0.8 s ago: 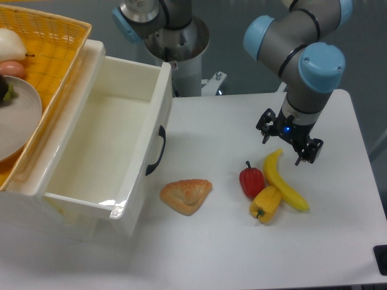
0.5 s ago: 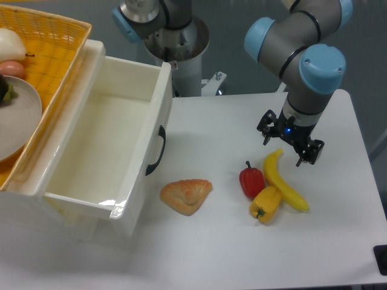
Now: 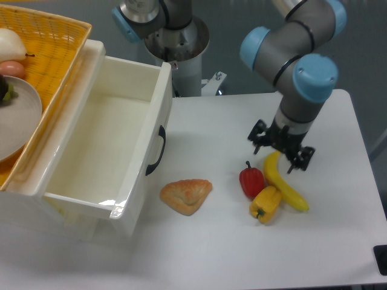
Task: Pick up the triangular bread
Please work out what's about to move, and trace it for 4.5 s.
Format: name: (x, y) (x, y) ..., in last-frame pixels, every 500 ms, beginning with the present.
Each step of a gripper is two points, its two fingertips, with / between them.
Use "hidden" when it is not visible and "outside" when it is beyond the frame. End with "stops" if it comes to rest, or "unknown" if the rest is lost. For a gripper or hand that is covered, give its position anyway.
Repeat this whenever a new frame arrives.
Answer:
triangular bread: (186, 196) (186, 196) (186, 196) (186, 196) (186, 196) (185, 195) (191, 195) (206, 198) (235, 192) (273, 175)
gripper: (288, 171)/(257, 153) (245, 197)/(217, 175) (215, 213)/(193, 189) (213, 204)/(195, 180) (200, 200)/(185, 178) (196, 199)/(185, 181) (198, 189)/(198, 189) (212, 193)/(212, 193) (238, 189)/(238, 189) (277, 164)/(277, 164)

